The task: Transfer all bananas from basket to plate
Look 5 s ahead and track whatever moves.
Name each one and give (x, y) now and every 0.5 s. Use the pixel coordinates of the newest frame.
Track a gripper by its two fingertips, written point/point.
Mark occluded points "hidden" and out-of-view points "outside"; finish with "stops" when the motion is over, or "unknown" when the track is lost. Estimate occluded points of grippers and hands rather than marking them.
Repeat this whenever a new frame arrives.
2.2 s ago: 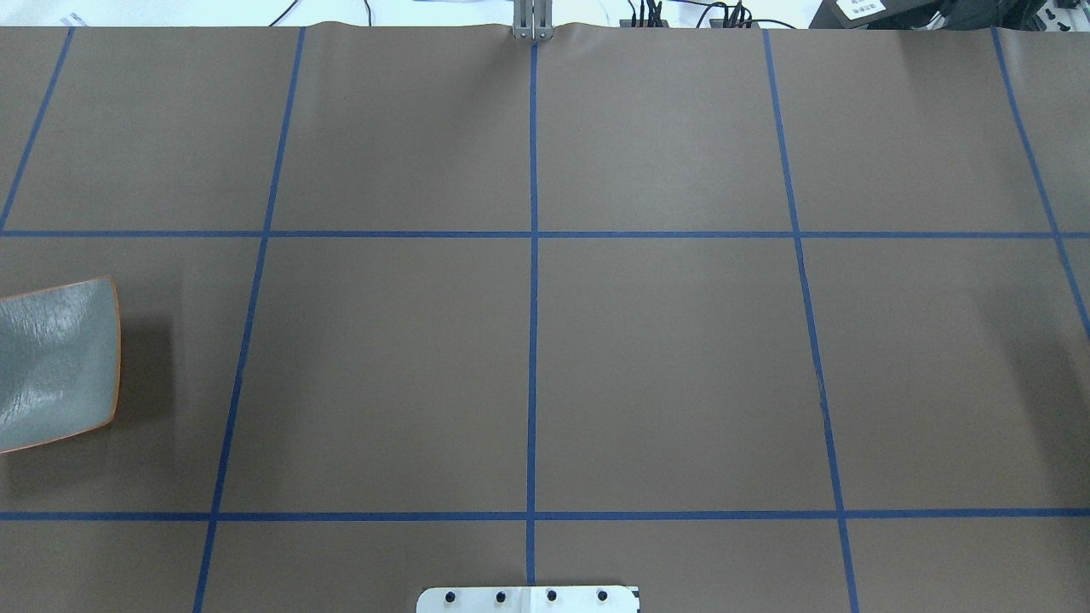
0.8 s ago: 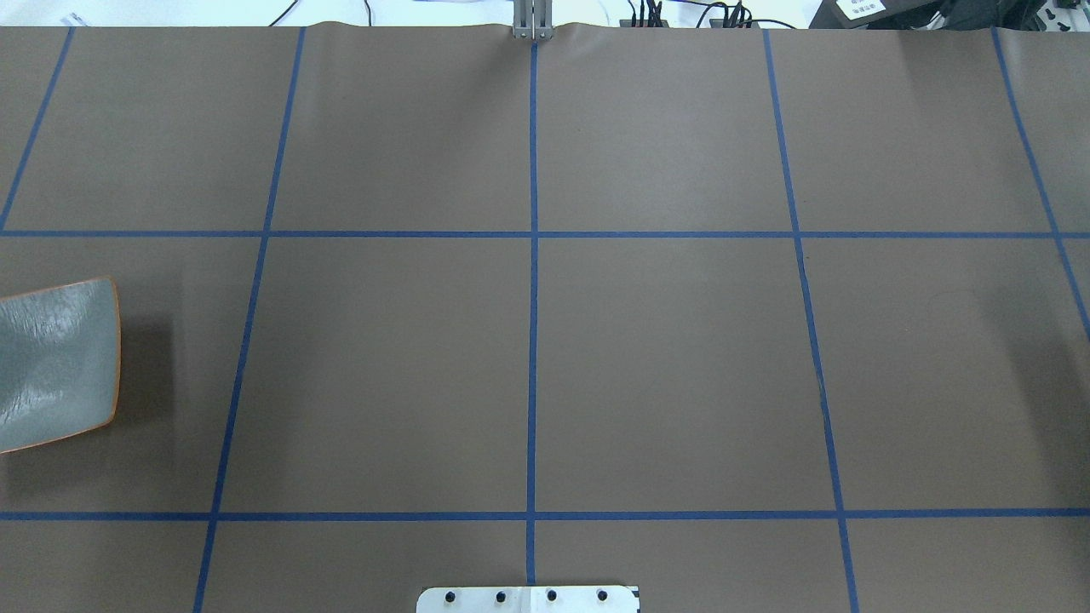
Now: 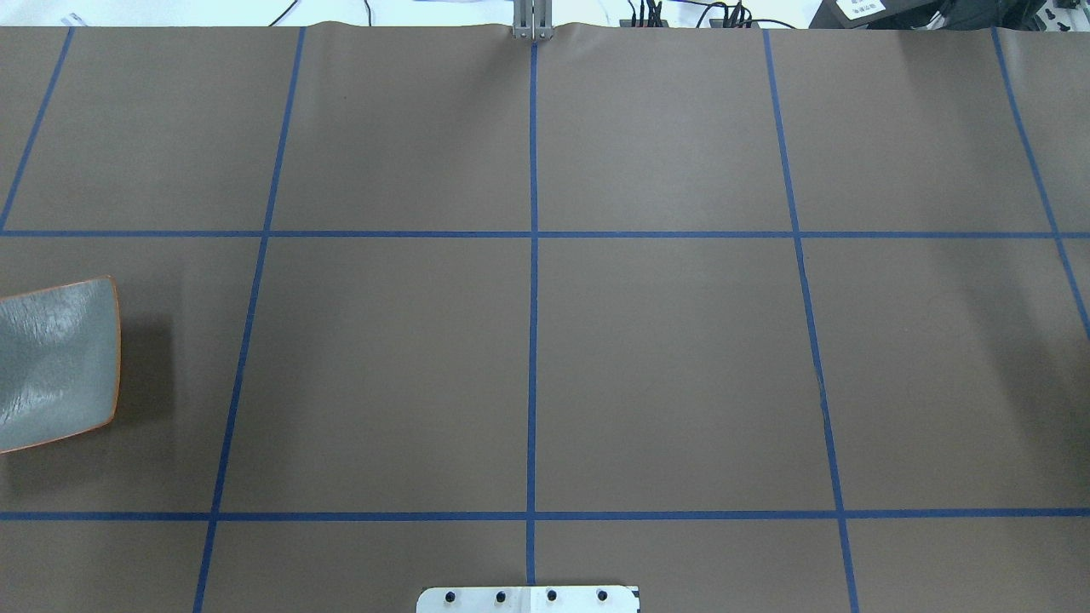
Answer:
curved yellow banana: hidden (1087, 232) (994, 204) (835, 193) (691, 212) (587, 233) (506, 253) (468, 264) (443, 268) (434, 272) (430, 274)
robot's left gripper: outside outside outside/(57, 159) (131, 165)/(197, 152) (213, 166)/(276, 148) (285, 199)/(345, 178) (338, 231)/(392, 220) (372, 258)/(419, 256) (388, 272)/(430, 276) (399, 283)/(439, 289) (406, 290)/(443, 296)
robot's right gripper: outside outside (989, 154)/(1021, 151) (826, 137)/(856, 142) (679, 164)/(706, 169) (586, 185)/(612, 189) (501, 206)/(528, 209) (465, 217)/(491, 220) (445, 216)/(471, 220) (436, 221)/(461, 225) (432, 225)/(456, 228)

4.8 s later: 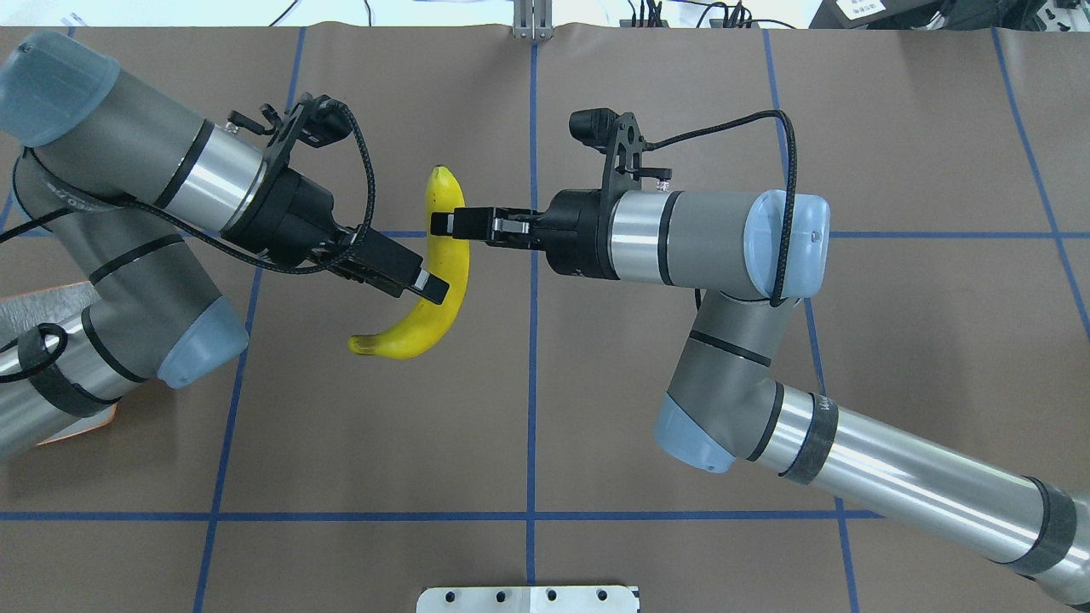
curved yellow banana: (431, 274) (428, 275) (425, 276) (423, 277) (331, 275) (205, 271) (94, 298) (33, 323) (12, 337) stops
robot's left gripper: (403, 287)/(441, 294) (410, 294)/(446, 300) (418, 300)/(447, 304) (426, 305)/(444, 306) (407, 304)/(427, 299) (239, 289)/(258, 277) (92, 325)/(112, 313) (40, 342)/(66, 333) (10, 362)/(38, 354) stops
robot's right gripper: (434, 224)/(458, 228) (431, 225)/(455, 228) (429, 226)/(454, 229) (430, 220)/(459, 224) (497, 232)/(540, 238) (609, 239)/(648, 246) (671, 246)/(710, 254) (688, 238)/(729, 248) (684, 235)/(726, 246) stops

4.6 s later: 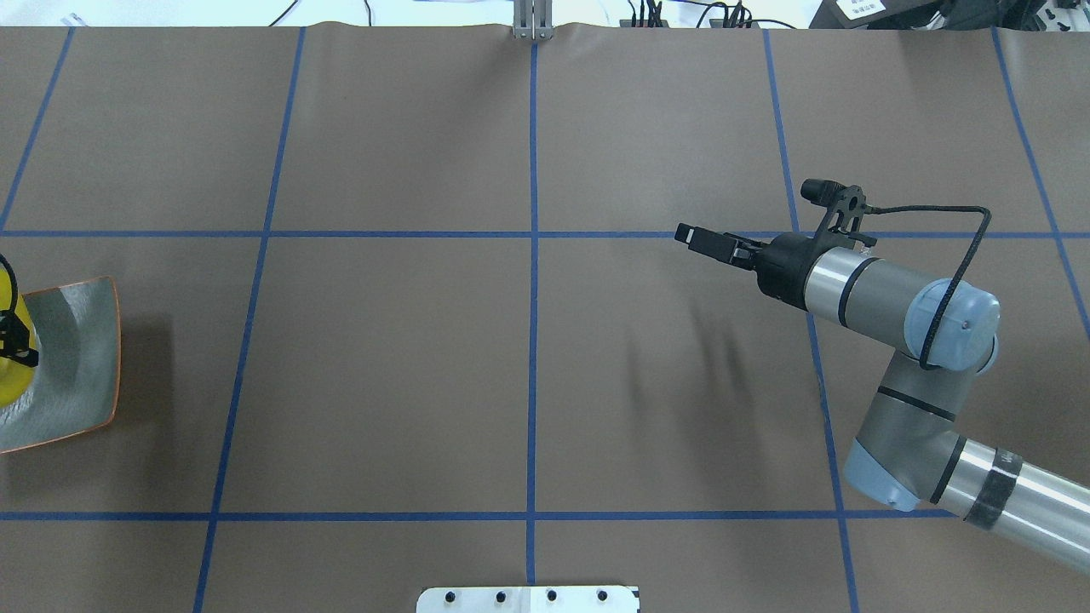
robot's left gripper: (7, 367)/(35, 359) (12, 369)/(41, 361) (18, 377)/(47, 370) (8, 382)/(56, 372) (3, 378)/(63, 366) outside/(62, 341) outside/(42, 316) outside/(51, 305) outside/(57, 298) stops
robot's right gripper: (678, 232)/(720, 242) (677, 231)/(719, 242) (677, 230)/(718, 242) (676, 228)/(716, 240) (678, 218)/(719, 231) (740, 176)/(782, 191) (918, 164)/(967, 173) outside outside outside outside

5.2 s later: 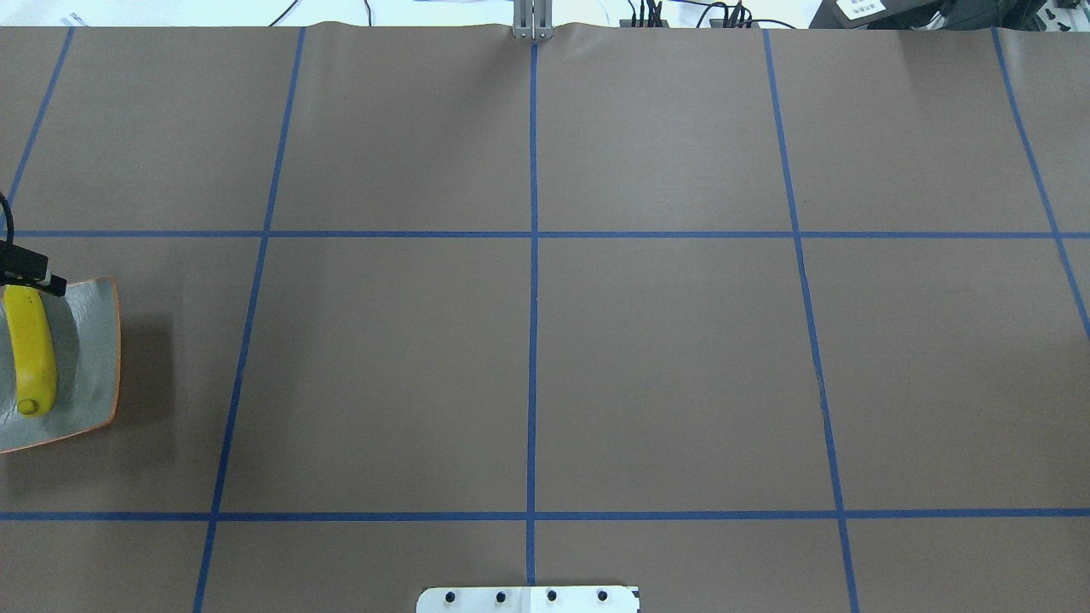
bright yellow banana: hidden hidden hidden hidden hidden hidden hidden hidden hidden (1015, 82) (859, 101)
robot's left gripper: (3, 303)/(64, 290) (8, 299)/(68, 287) (8, 299)/(68, 286) (9, 298)/(69, 285) (8, 297)/(68, 285) (8, 298)/(68, 285) (9, 298)/(69, 285) (27, 284)/(86, 271) (70, 246)/(126, 234) (90, 228)/(146, 215) (149, 190)/(204, 170)
robot's right gripper: outside outside outside outside outside outside outside outside outside (995, 78)/(1020, 86) (814, 86)/(840, 96)

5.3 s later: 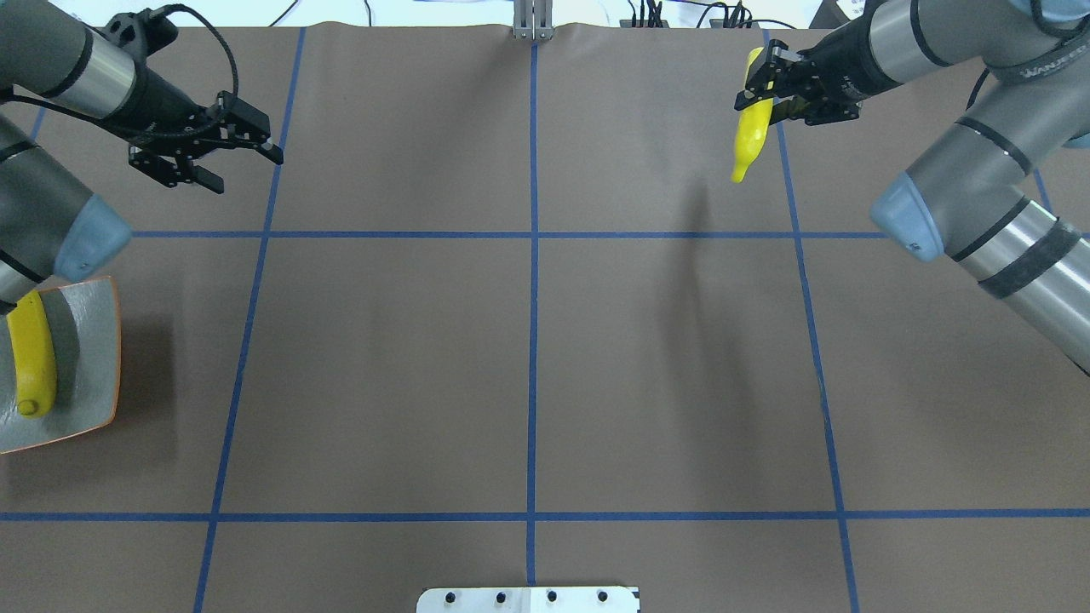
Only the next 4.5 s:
bright yellow banana: (754, 114) (680, 145) (605, 176) (549, 204) (524, 215) (511, 210) (512, 210) (504, 219) (435, 234) (324, 250)
robot's left gripper: (227, 186)/(281, 160) (321, 186)/(373, 152) (386, 180)/(435, 132) (443, 189)/(493, 134) (470, 194)/(521, 136) (488, 207)/(538, 152) (507, 204)/(541, 166) (522, 207)/(543, 183) (448, 227)/(468, 205) (290, 255)/(307, 236)
robot's right gripper: (734, 107)/(758, 120) (663, 131)/(683, 149) (592, 167)/(608, 185) (536, 204)/(553, 220) (508, 218)/(526, 232) (499, 211)/(517, 226) (497, 205)/(515, 219) (509, 202)/(540, 229) (589, 195)/(617, 226) (666, 182)/(695, 208)

